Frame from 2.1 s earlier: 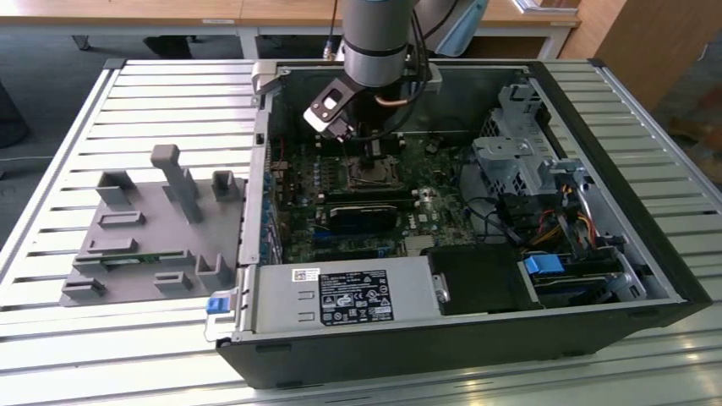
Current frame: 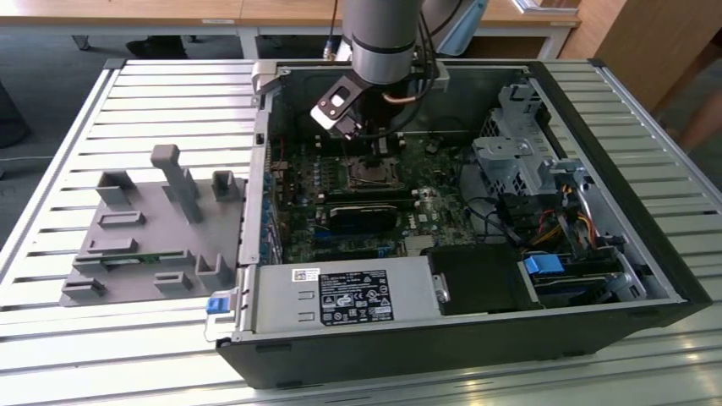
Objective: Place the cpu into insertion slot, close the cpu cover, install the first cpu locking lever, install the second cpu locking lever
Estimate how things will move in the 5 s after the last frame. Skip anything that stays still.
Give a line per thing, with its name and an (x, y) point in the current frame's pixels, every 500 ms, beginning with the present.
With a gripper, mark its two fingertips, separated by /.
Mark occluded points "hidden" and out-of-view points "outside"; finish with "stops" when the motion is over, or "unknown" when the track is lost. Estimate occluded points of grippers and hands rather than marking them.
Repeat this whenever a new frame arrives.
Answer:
gripper: (372, 173)/(372, 173) (372, 170)/(372, 170) (372, 167)/(372, 167) (373, 161)/(373, 161) (374, 151)/(374, 151) stops

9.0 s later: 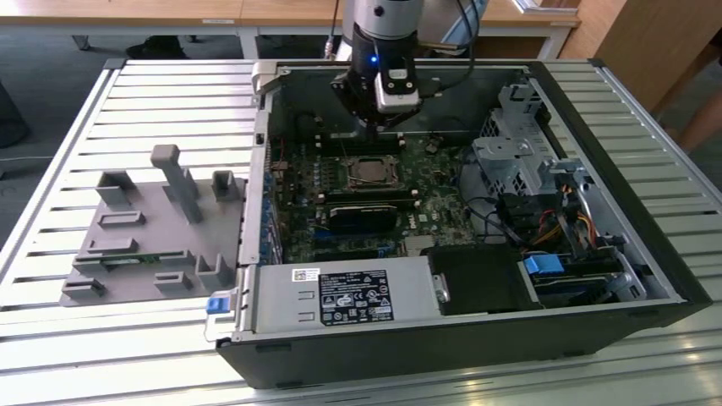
gripper: (371, 148)/(370, 148) (370, 148)/(370, 148) (370, 148)/(370, 148) (370, 148)/(370, 148) (369, 145)/(369, 145) (370, 145)/(370, 145) (369, 145)/(369, 145) (369, 146)/(368, 146) (364, 146)/(364, 146) (356, 147)/(355, 147) (350, 147)/(349, 147)

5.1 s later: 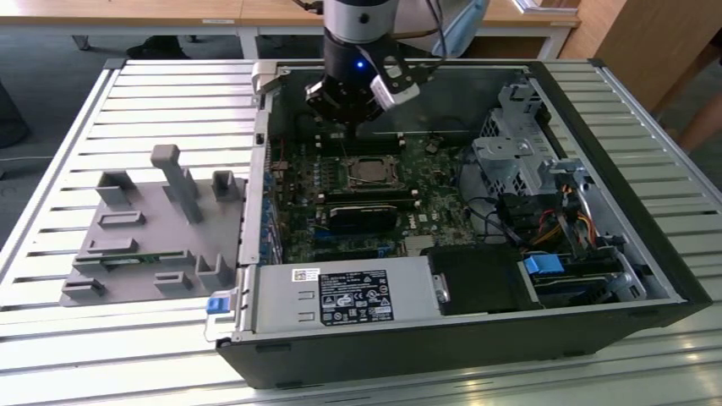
gripper: (349, 147)/(349, 147) (345, 147)/(345, 147) (340, 148)/(339, 148) (336, 148)/(336, 148) (335, 147)/(334, 147) (333, 147)/(332, 147) (331, 146)/(331, 146) (330, 144)/(330, 144) (331, 143)/(331, 143) (338, 143)/(338, 143) (352, 143)/(352, 143)

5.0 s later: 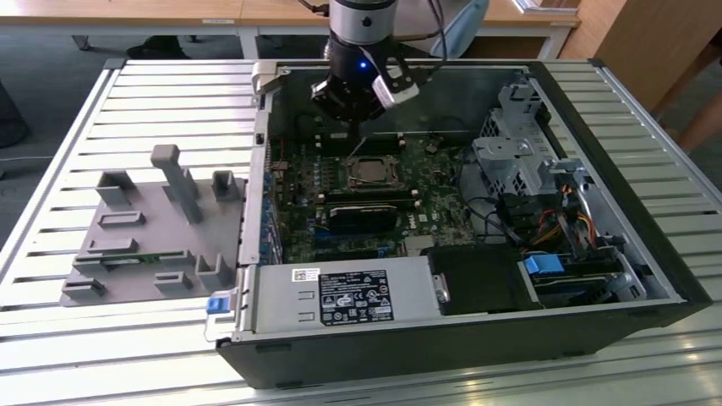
gripper: (352, 143)/(352, 143) (359, 144)/(358, 144) (358, 141)/(358, 141) (358, 144)/(358, 144) (361, 145)/(360, 145) (363, 145)/(362, 145) (364, 145)/(363, 145) (368, 146)/(368, 146) (372, 146)/(371, 146) stops

